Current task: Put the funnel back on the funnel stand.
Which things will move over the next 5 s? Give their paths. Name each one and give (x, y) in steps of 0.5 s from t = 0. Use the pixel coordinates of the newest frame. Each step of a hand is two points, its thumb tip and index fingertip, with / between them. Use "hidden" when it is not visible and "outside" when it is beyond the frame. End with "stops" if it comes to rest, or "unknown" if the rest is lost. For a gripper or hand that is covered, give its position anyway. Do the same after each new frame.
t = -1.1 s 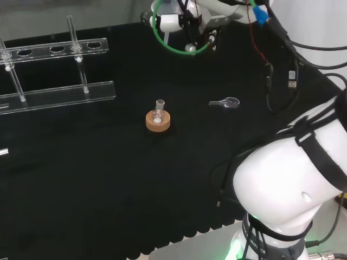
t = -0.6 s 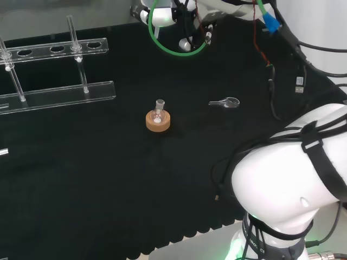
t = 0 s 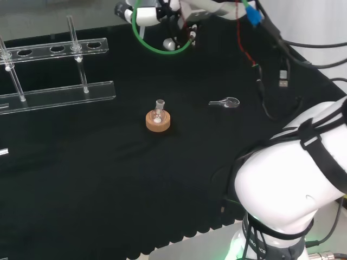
translucent plastic funnel: (144, 9) (123, 4) (113, 2) (96, 0) (93, 0) (99, 0) (98, 5) (95, 14) (93, 21) (92, 23) (90, 32)
five-fingered robot hand: (119, 9)/(133, 1) (98, 9)/(112, 0) (90, 7)/(103, 0) (74, 0)/(87, 0) (73, 4)/(84, 0) (79, 7)/(91, 0) (79, 12)/(89, 1) (76, 21)/(86, 7) (74, 29)/(85, 13) (74, 30)/(85, 15) (72, 36)/(83, 20)

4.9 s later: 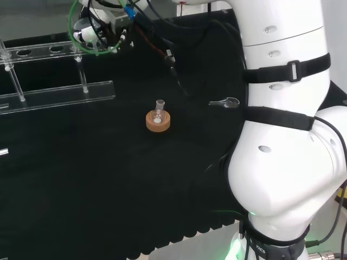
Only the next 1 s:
translucent plastic funnel: (89, 30) (92, 39) (92, 39)
five-fingered robot hand: (72, 37)/(83, 22) (74, 34)/(83, 15) (74, 20)/(84, 4)

